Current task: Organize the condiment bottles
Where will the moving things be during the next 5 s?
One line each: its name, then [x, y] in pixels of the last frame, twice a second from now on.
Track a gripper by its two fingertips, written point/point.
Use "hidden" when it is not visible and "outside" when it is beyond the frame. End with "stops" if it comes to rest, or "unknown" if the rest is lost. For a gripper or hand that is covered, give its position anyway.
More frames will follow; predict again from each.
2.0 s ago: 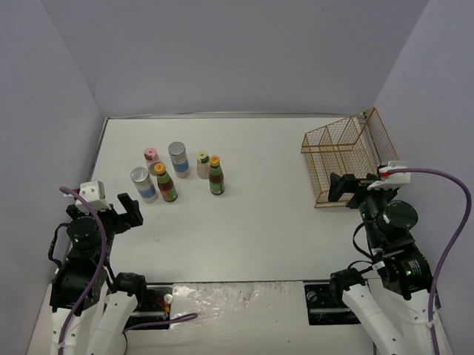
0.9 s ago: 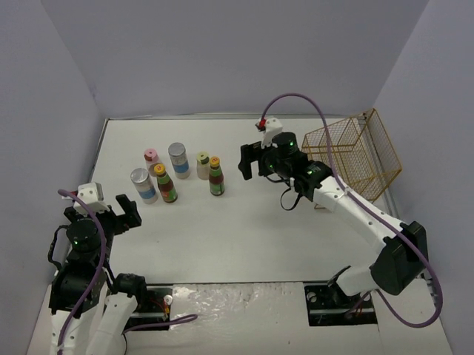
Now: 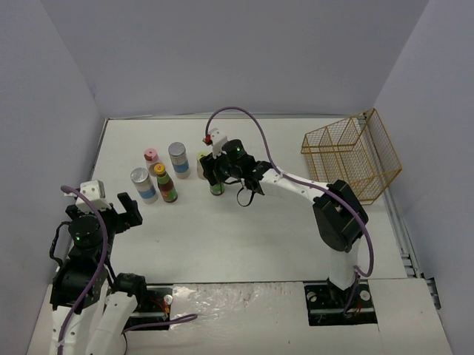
yellow-capped sauce bottle: [216, 177] [221, 176] [303, 115] [372, 114] [377, 126] [365, 137] [360, 143] [358, 145] stops
robot's left gripper: [105, 208]/[136, 201] [106, 208]/[136, 201] [106, 208]/[136, 201] [107, 207]/[137, 201] [107, 207]/[137, 201] [107, 207]/[138, 201] [107, 207]/[138, 201] [107, 207]/[138, 201] [107, 207]/[137, 201] [108, 207]/[138, 201] [127, 195]/[155, 191]
robot's right gripper: [204, 174]/[215, 164] [212, 168]/[218, 164] [287, 109]/[297, 108] [385, 91]/[395, 94] [386, 99]/[395, 102] [364, 124]/[372, 126] [361, 125]/[369, 127] [358, 123]/[369, 126] [357, 119]/[372, 123] [331, 100]/[359, 102] [257, 152]/[280, 143]

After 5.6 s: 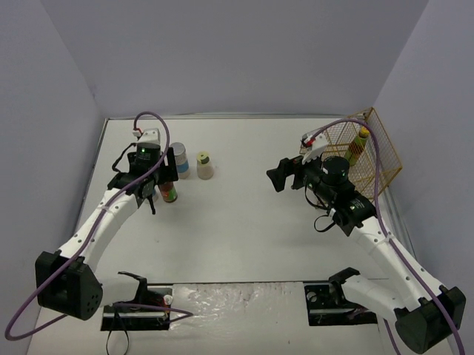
yellow-capped sauce bottle: [166, 184] [192, 186] [223, 188] [231, 189] [239, 190] [239, 190] [244, 188] [282, 163] hidden hidden [377, 148]
robot's left gripper: [152, 173]/[173, 170] [166, 172]/[174, 171] [226, 177]/[233, 179] [232, 175]/[255, 183] [185, 159]/[214, 163] [130, 199]/[160, 196] [129, 205]/[159, 202] stops
robot's right gripper: [267, 172]/[290, 161] [273, 179]/[296, 168] [277, 180]/[301, 170] [279, 182]/[303, 173] [265, 181]/[287, 172] [230, 190]/[250, 177] [233, 182]/[239, 177] [268, 145]/[278, 142] [373, 104]/[384, 107] [394, 113]/[404, 117] [377, 135]/[386, 139]

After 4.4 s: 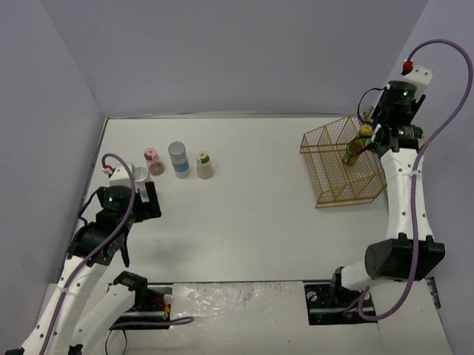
yellow-capped sauce bottle: hidden [381, 144] [368, 159] [364, 161] stops
silver-lidded jar with blue label: [179, 160] [179, 160] [179, 160] [179, 160] [179, 160] [179, 160] [179, 160] [179, 160] [180, 160] [181, 160] [197, 144]
robot's left gripper: [128, 205]/[157, 202] [128, 206]/[157, 202] [128, 206]/[157, 202] [129, 206]/[157, 202] [129, 206]/[158, 202] [130, 206]/[158, 202] [125, 205]/[154, 200] [119, 205]/[148, 199] stops
robot's right gripper: [389, 110]/[399, 114] [384, 124]/[393, 128] [373, 143]/[382, 147] [368, 146]/[377, 150] [362, 138]/[379, 147] [341, 122]/[367, 130] [247, 151]/[270, 141] [191, 165]/[207, 148] [167, 165]/[181, 147] [169, 159]/[177, 150] [175, 143]/[184, 133]

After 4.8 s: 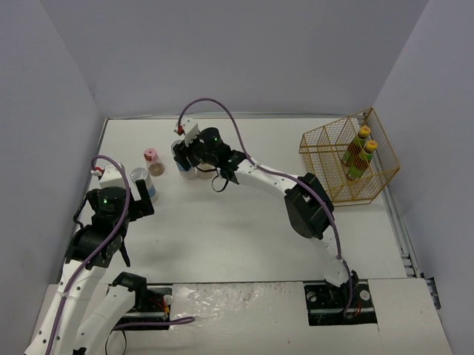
silver-lidded jar with blue label: [183, 159] [224, 115] [309, 125] hidden hidden hidden [336, 155] stops
silver-lidded jar with blue label: [144, 185] [144, 185] [144, 185] [144, 185] [144, 185] [144, 185] [144, 185] [144, 185] [144, 185] [179, 185] [216, 188]
robot's left gripper: [118, 205]/[147, 199] [119, 205]/[148, 199] [120, 205]/[149, 199] [120, 205]/[149, 199] [120, 205]/[149, 199] [120, 205]/[149, 199] [121, 205]/[150, 199] [128, 197]/[155, 188] [131, 182]/[152, 174] [154, 179]/[167, 175] [231, 179]/[244, 182]
robot's right gripper: [173, 156]/[182, 147] [222, 112]/[237, 104] [321, 109]/[337, 109] [338, 118]/[353, 121] [333, 139]/[346, 142] [331, 140]/[345, 145] [326, 138]/[348, 145] [325, 128]/[352, 134] [305, 154]/[330, 157] [304, 159]/[328, 161] [300, 164]/[324, 165]

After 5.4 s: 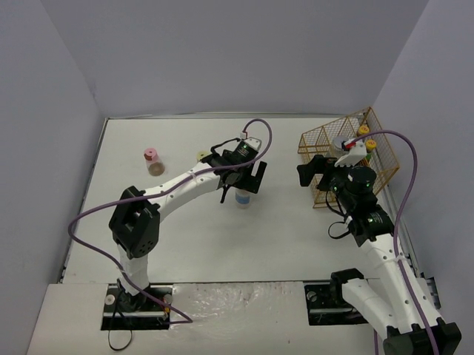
silver-lidded jar with blue label: [244, 192] [244, 192] [244, 192] [244, 191] [245, 191] hidden hidden hidden hidden hidden [342, 169]
robot's left gripper: [234, 179]/[256, 187] [213, 159]/[239, 164] [135, 183]/[163, 178] [121, 195]/[150, 189] [119, 195]/[148, 189] [119, 195]/[148, 189] stops
robot's right gripper: [298, 167]/[323, 166] [285, 168]/[309, 164] [238, 187]/[259, 173] [232, 195]/[247, 184] [245, 185]/[258, 177] [322, 139]/[339, 142] [352, 144]/[368, 150] [341, 164]/[355, 170] [335, 158]/[358, 167] [302, 138]/[330, 139] [226, 154]/[247, 142]

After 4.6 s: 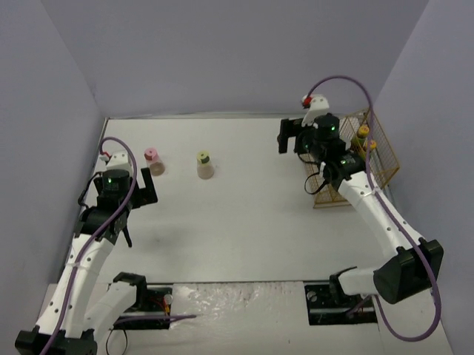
spice shaker with pale yellow cap: [204, 165] [204, 165] [204, 165] [205, 164] [247, 147] [308, 142] [320, 155] [318, 159] stops
robot's left gripper: [123, 195]/[151, 190] [123, 196]/[151, 190] [123, 196]/[151, 190] [124, 196]/[152, 191] [125, 196]/[153, 191] [126, 196]/[154, 191] [126, 196]/[154, 191] [127, 196]/[155, 191] [128, 196]/[155, 191] [137, 175]/[162, 168] [142, 157]/[165, 151]
robot's right gripper: [278, 138]/[304, 134] [211, 158]/[231, 145] [191, 166]/[209, 153] [196, 161]/[203, 155] [233, 147]/[243, 143] [318, 129]/[330, 130] [315, 144]/[326, 145] [311, 149]/[323, 150] [306, 140]/[330, 142] [310, 135]/[337, 136] [300, 159]/[325, 159]

